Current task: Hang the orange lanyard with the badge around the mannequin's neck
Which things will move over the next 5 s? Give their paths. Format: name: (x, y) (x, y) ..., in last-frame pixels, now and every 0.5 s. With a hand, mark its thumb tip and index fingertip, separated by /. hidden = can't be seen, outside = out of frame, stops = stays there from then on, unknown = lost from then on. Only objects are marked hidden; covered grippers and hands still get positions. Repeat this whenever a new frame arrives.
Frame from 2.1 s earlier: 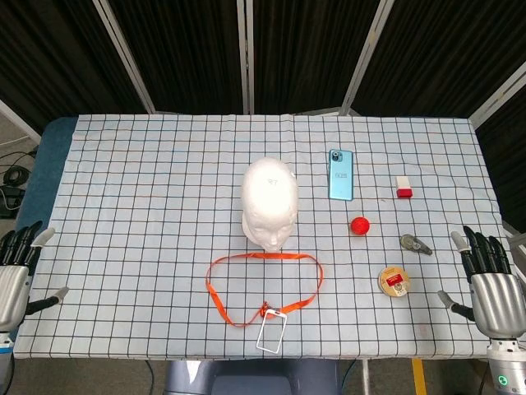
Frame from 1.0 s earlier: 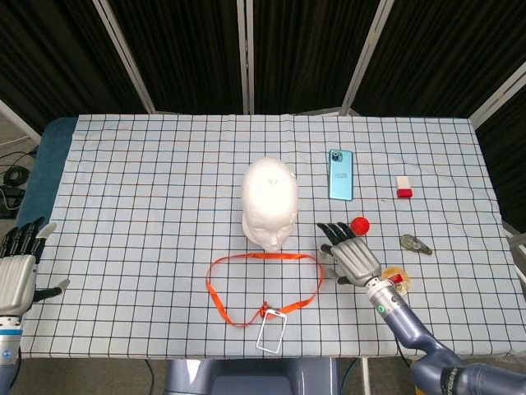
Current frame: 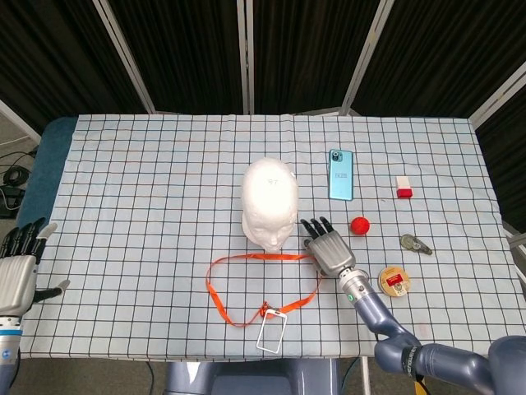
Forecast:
orange lanyard with badge: (265, 298) (265, 299) (265, 300) (265, 299) (265, 297) (266, 297) (267, 297) (267, 298) (266, 299) (265, 292) (267, 273)
left robot hand: (69, 281)/(56, 224) (69, 281)/(56, 224) (96, 272)/(86, 216) (178, 264)/(184, 234) (212, 266)/(218, 249) (219, 269)/(224, 258) (220, 267)/(224, 260) (220, 265)/(222, 262) (215, 264)/(218, 261) (211, 255)/(214, 252) (215, 234)/(218, 231)
right robot hand: (316, 267)/(311, 257) (317, 270)/(311, 259) (317, 265)/(314, 260) (316, 258)/(313, 254) (316, 253)/(312, 249) (317, 253)/(314, 249) (317, 254)/(314, 250) (316, 255)/(313, 252) (314, 259)/(312, 255) (312, 255)/(310, 251) (310, 232)/(308, 228)

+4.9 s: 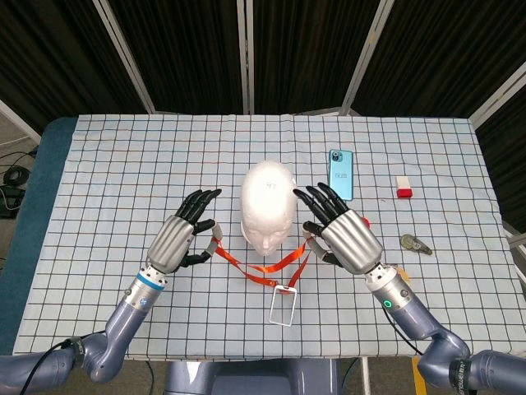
orange lanyard with badge: (268, 276) (265, 257) (268, 220) (268, 205) (268, 202) (267, 215) stops
left robot hand: (215, 241)/(219, 238) (211, 207)/(214, 202) (217, 180)/(219, 176) (212, 170)/(215, 166) (214, 173)/(209, 125) (209, 183)/(206, 132) (175, 210)/(187, 175) (156, 263)/(183, 242) (206, 290)/(234, 272) (247, 281)/(273, 267) (262, 282)/(286, 270)
right robot hand: (309, 239)/(307, 235) (313, 204)/(311, 200) (317, 171)/(316, 167) (322, 153)/(321, 149) (327, 143)/(324, 111) (340, 150)/(342, 101) (381, 189)/(384, 139) (425, 260)/(432, 207) (430, 274)/(439, 221) (436, 272)/(447, 218) (438, 270)/(450, 217)

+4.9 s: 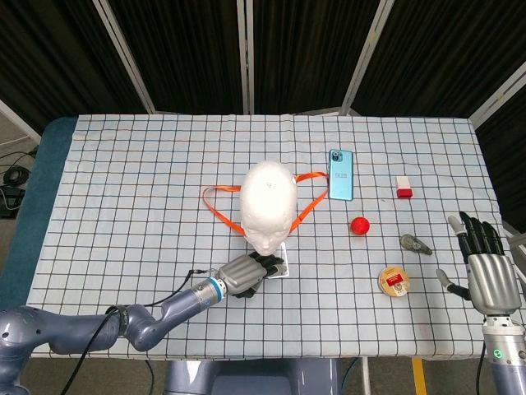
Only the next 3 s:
orange lanyard with badge: (267, 215) (268, 218) (266, 236) (265, 250) stops
left robot hand: (262, 280)/(285, 268) (262, 289)/(287, 276) (258, 311)/(283, 302) (250, 329)/(275, 323) (249, 316)/(280, 305) (187, 293)/(221, 259) (115, 268)/(126, 213)
right robot hand: (438, 270)/(450, 217) (436, 269)/(450, 216) (436, 269)/(450, 216) (436, 269)/(450, 216) (435, 269)/(449, 216) (428, 272)/(440, 219) (422, 277)/(432, 223)

